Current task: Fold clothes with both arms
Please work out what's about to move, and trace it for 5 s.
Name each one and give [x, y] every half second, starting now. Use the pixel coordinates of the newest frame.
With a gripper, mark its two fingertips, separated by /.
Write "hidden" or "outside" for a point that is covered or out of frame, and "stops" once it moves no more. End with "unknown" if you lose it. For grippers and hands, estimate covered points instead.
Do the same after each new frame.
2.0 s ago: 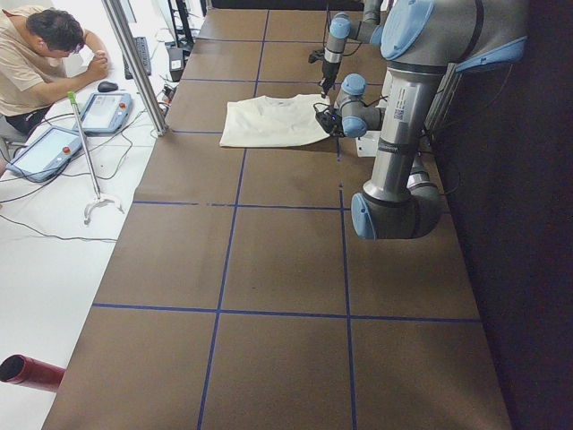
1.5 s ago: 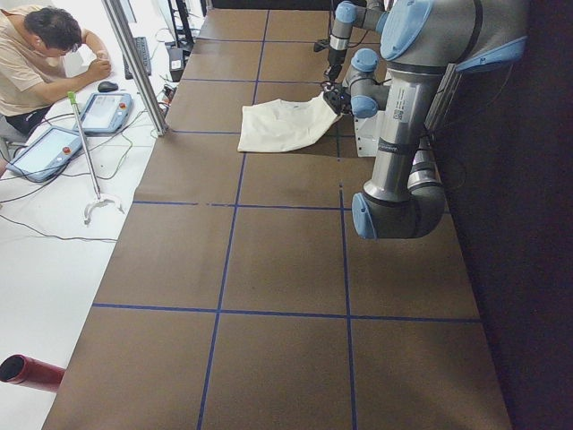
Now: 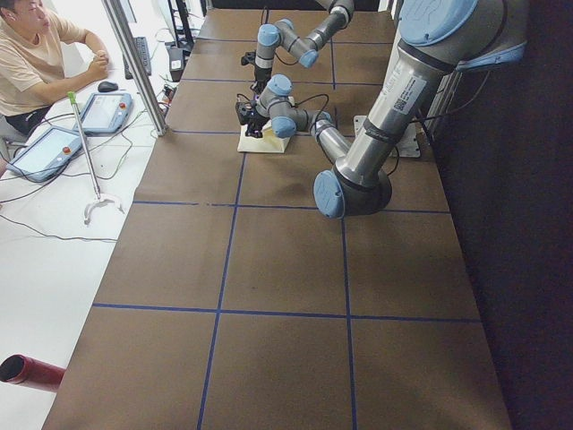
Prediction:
robot's left gripper: [248, 135]/[248, 135] [240, 129]/[238, 122] [245, 139]/[245, 138] [258, 141]/[258, 141] [277, 138]/[276, 138] [304, 136]/[304, 136] [301, 127]/[301, 127] [285, 121]/[285, 121] [291, 133]/[291, 133] [298, 136]/[298, 136] [307, 143]/[307, 143]
robot's right gripper: [259, 99]/[259, 99] [257, 105]/[258, 104] [257, 105]/[258, 105] [257, 106]/[257, 105] [257, 106]/[257, 105] [257, 106]/[257, 105] [252, 104]/[255, 101] [243, 89]/[253, 82] stops

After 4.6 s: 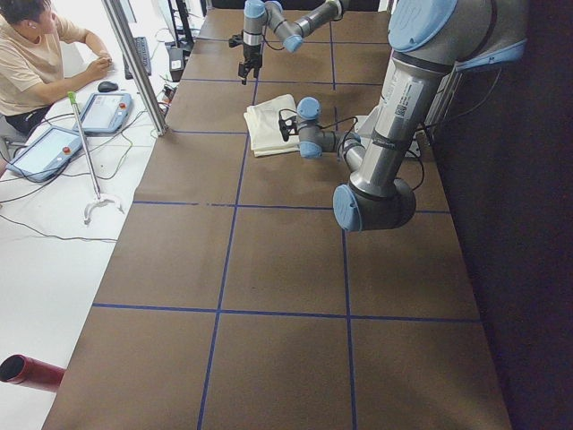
robot's left gripper: [301, 138]/[301, 137] [308, 144]/[308, 144] [310, 149]/[310, 149] [308, 166]/[308, 165] [283, 193]/[283, 192] [236, 243]/[236, 243] [201, 277]/[208, 260] [223, 297]/[232, 266] [230, 303]/[239, 271] [229, 302]/[238, 271] [232, 307]/[241, 275]
robot's right gripper: [244, 85]/[255, 79] [245, 85]/[255, 78] [246, 83]/[256, 77] [252, 76]/[261, 70] [262, 55]/[267, 48] [267, 30]/[269, 23] [268, 20]/[270, 13] stops

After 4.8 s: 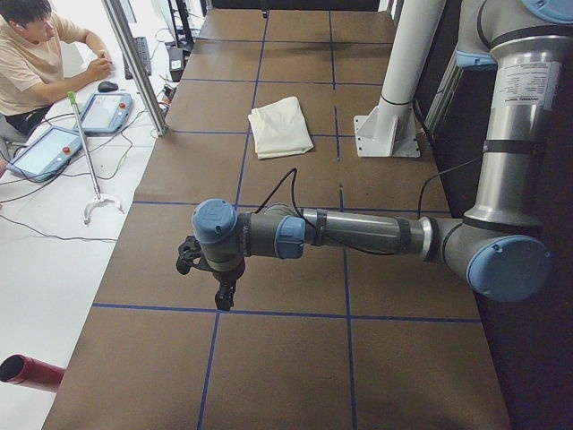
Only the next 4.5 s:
robot's right gripper: [265, 19]/[266, 12] [266, 17]/[267, 10] [266, 17]/[268, 10] [270, 18]/[271, 11] [274, 18]/[274, 11] [274, 17]/[273, 10] [274, 17]/[273, 10] [275, 16]/[275, 9] [277, 13]/[278, 6] [276, 10]/[276, 3]

